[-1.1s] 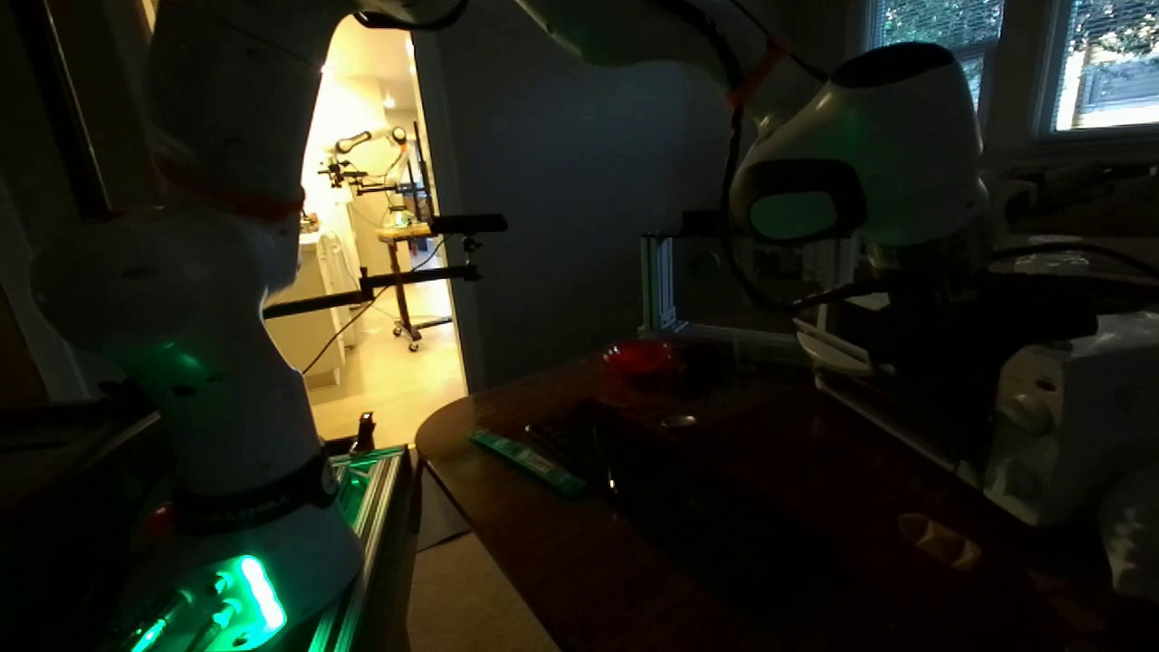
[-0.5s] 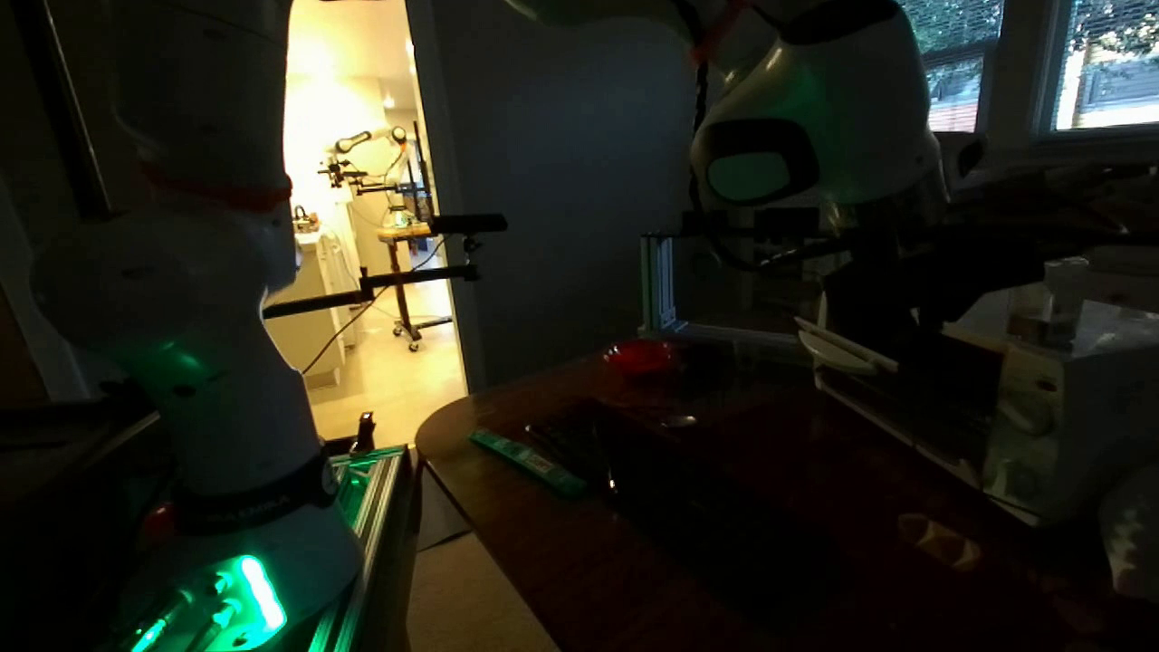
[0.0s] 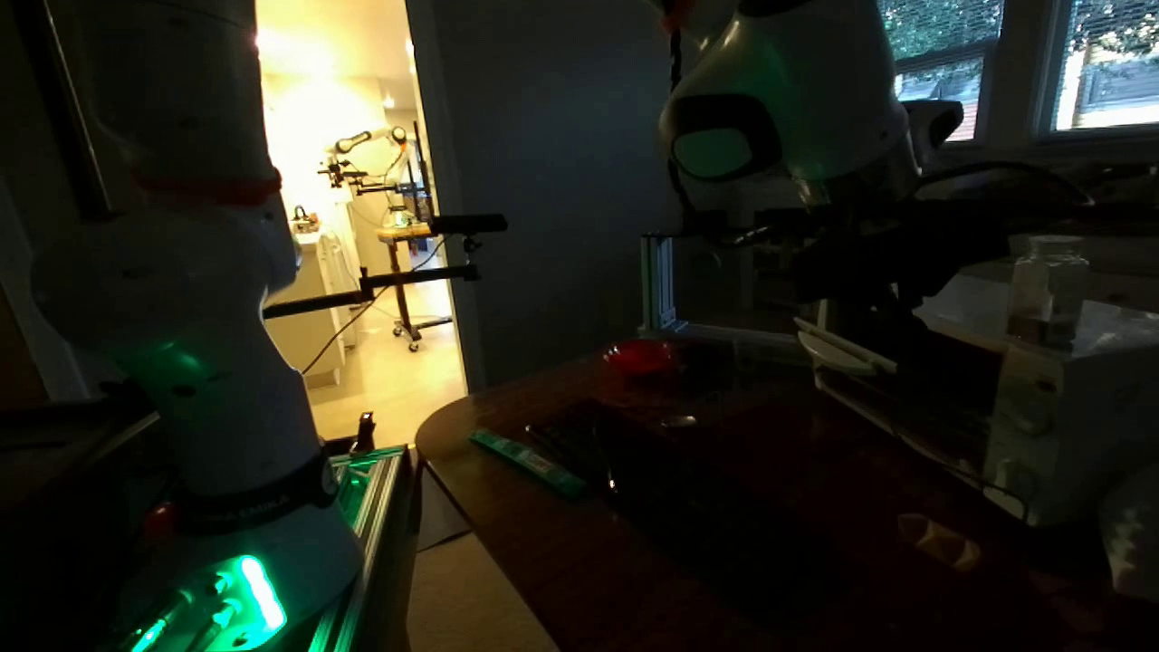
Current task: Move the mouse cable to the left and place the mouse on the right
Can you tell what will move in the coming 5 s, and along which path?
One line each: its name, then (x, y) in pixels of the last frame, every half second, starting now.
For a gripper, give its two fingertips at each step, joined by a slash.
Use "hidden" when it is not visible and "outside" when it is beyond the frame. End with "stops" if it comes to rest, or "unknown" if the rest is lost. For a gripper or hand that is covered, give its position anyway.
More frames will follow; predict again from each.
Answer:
black robot gripper: (929, 375)/(893, 360) (920, 375)/(903, 349) (1006, 418)/(988, 379) (1103, 505)/(1080, 450) outside outside outside outside outside outside (1155, 527)/(1112, 511)

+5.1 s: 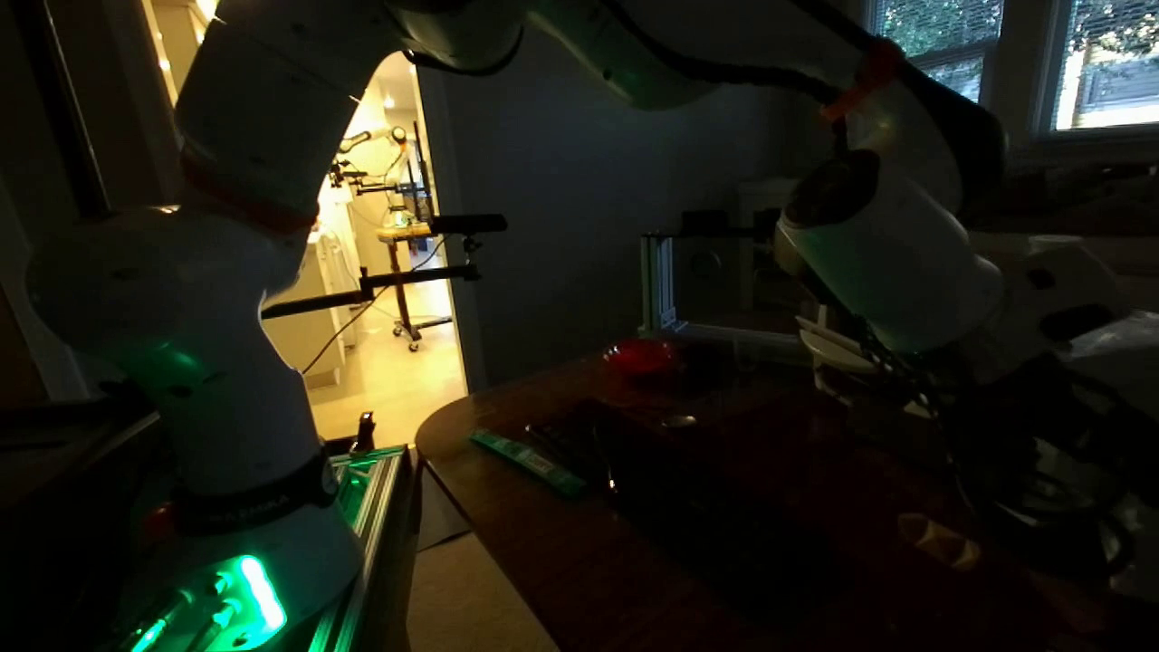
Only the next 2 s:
black robot gripper: (1155, 527)/(1112, 511) (1096, 478)/(1035, 464) (1025, 442)/(948, 415) (971, 391)/(876, 365) (931, 340)/(833, 321)

